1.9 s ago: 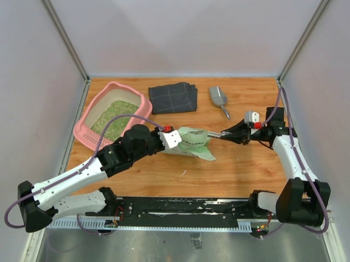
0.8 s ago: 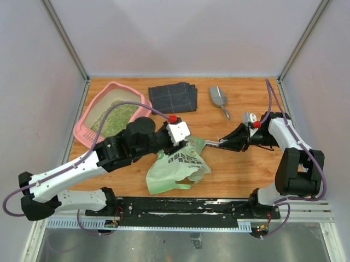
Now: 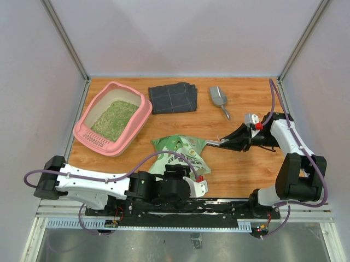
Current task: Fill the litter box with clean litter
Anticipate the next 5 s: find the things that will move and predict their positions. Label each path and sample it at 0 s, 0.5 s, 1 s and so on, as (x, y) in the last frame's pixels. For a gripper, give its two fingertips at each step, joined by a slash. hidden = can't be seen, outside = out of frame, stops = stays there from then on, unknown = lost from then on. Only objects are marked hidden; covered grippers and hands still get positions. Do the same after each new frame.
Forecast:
green litter bag: (179, 162) (180, 156) (182, 148) (181, 146) (180, 146) stops
white bag clip: (217, 144) (216, 144) (215, 144) (217, 138) (222, 115) (220, 116) (213, 128) (211, 135) (212, 139) stops
robot's left gripper: (180, 165)/(183, 178) (183, 163)/(185, 171) (177, 139)/(177, 139) (176, 133)/(176, 133) (176, 132)/(176, 132) (171, 134)/(171, 134) (175, 129)/(175, 129) stops
robot's right gripper: (220, 143)/(220, 140) (220, 143)/(220, 140) (219, 144)/(219, 141) (221, 143)/(221, 140) (226, 114)/(226, 111) (227, 105)/(228, 102) (215, 130)/(216, 126) (213, 139)/(215, 136) (215, 142)/(217, 139) stops

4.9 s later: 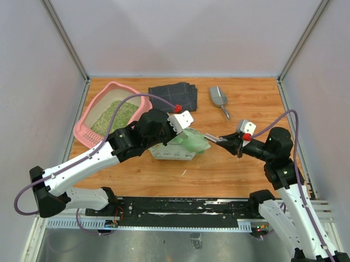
white bag clip: (214, 139) (209, 138) (206, 137) (202, 136) (200, 135) (199, 136) (198, 136) stops
robot's right gripper: (217, 141)/(218, 138) (212, 139)/(214, 136) (210, 138)/(211, 135) (207, 137)/(208, 134) (203, 136)/(204, 133) (199, 136)/(199, 133) (205, 139)/(206, 136) (203, 139)/(203, 136) (199, 140)/(199, 137) stops

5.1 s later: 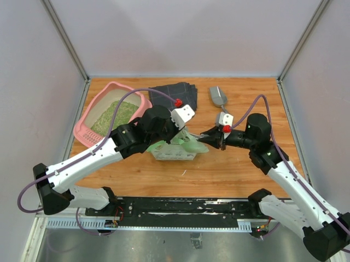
green litter bag: (176, 145) (176, 145) (175, 145) (174, 145) (173, 145) (176, 150) (178, 155) (177, 155) (175, 153) (175, 153) (176, 160)
white bag clip: (195, 136) (192, 134) (191, 135) (191, 134) (190, 133) (191, 137) (192, 141) (194, 144) (196, 146) (198, 147) (196, 151)
robot's left gripper: (178, 126)/(178, 126) (178, 126)/(178, 126) (178, 127)/(178, 127) (177, 127)/(177, 127) (176, 126)/(177, 127) (179, 126)/(182, 136) (182, 137)/(183, 141) (181, 136)/(181, 136) (179, 133)/(179, 133) (178, 131)/(179, 132) (177, 147)/(183, 158)
robot's right gripper: (199, 138)/(200, 135) (192, 136)/(193, 133) (195, 137)/(195, 134) (191, 137)/(192, 134) (195, 135)/(196, 132) (195, 139)/(196, 136) (195, 142)/(196, 139) (199, 146)/(200, 143) (199, 150)/(200, 147) (201, 148)/(202, 145) (200, 154)/(201, 151)

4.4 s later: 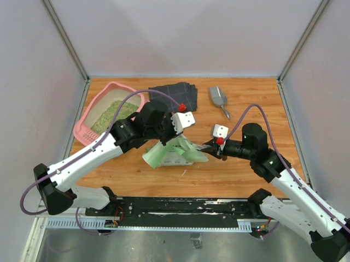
green litter bag: (174, 152) (175, 159) (176, 160) (176, 152) (176, 148) (174, 147) (175, 149) (176, 149) (178, 146) (181, 139) (181, 151)
white bag clip: (198, 147) (197, 151) (199, 151) (206, 147) (207, 146) (203, 149) (199, 147) (194, 140) (199, 137) (205, 135) (205, 154)
robot's left gripper: (179, 132)/(179, 132) (177, 140)/(182, 150) (167, 159)/(174, 170) (165, 144)/(165, 144) (164, 138)/(164, 138) (166, 139)/(166, 139) (169, 139)/(169, 139) (171, 138)/(171, 138) (170, 136)/(170, 136) (174, 128)/(174, 128) (172, 121)/(174, 123)
robot's right gripper: (201, 149)/(202, 146) (200, 154)/(201, 151) (201, 153)/(202, 150) (208, 152)/(209, 149) (212, 150)/(214, 147) (207, 151)/(208, 149) (203, 150)/(204, 147) (197, 142)/(198, 139) (206, 143)/(208, 140) (210, 138)/(212, 134) (206, 154)/(207, 152)

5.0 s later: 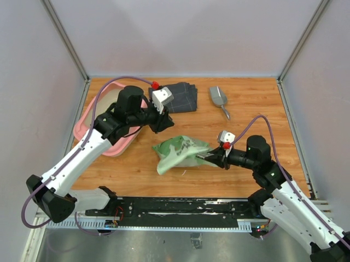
green litter bag: (180, 153) (181, 158) (181, 163) (181, 164) (180, 165) (182, 161) (183, 155) (181, 147) stops
white bag clip: (205, 156) (212, 150) (220, 145) (219, 146) (218, 147) (218, 146) (214, 143) (214, 145) (210, 142) (204, 136) (190, 135)
robot's left gripper: (172, 120)/(174, 123) (187, 137)/(191, 143) (187, 146)/(193, 153) (192, 152)/(198, 161) (186, 163)/(191, 173) (180, 168)/(186, 178) (175, 160)/(175, 160) (171, 138)/(171, 138) (171, 135)/(171, 135) (172, 139)/(172, 139) (172, 142)/(172, 142)
robot's right gripper: (206, 156)/(207, 153) (209, 158)/(210, 155) (223, 147)/(225, 145) (222, 150)/(224, 147) (221, 150)/(223, 148) (221, 150)/(222, 147) (216, 142)/(217, 139) (219, 137)/(220, 134) (214, 148)/(216, 145) (208, 139)/(209, 136) (192, 137)/(193, 133)

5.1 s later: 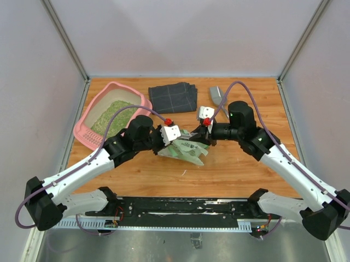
green litter bag: (183, 147) (182, 147) (182, 147) (182, 147) (180, 146) (178, 146) (178, 145) (177, 143) (177, 142) stops
white bag clip: (186, 135) (181, 138) (179, 140) (188, 143) (208, 146) (215, 150) (213, 150) (212, 148) (212, 148) (210, 146) (211, 144)
robot's left gripper: (173, 141)/(173, 141) (173, 142)/(173, 142) (172, 143)/(172, 143) (171, 142)/(171, 142) (171, 135)/(171, 135) (171, 135)/(171, 135) (170, 134)/(170, 134) (171, 132)/(171, 132) stops
robot's right gripper: (189, 138)/(190, 135) (183, 140)/(183, 137) (183, 141)/(183, 138) (193, 147)/(194, 144) (218, 150)/(220, 147) (219, 154)/(221, 151) (218, 154)/(219, 151) (216, 153)/(217, 150) (216, 152)/(217, 149) (214, 149)/(215, 146) (216, 149)/(217, 146)

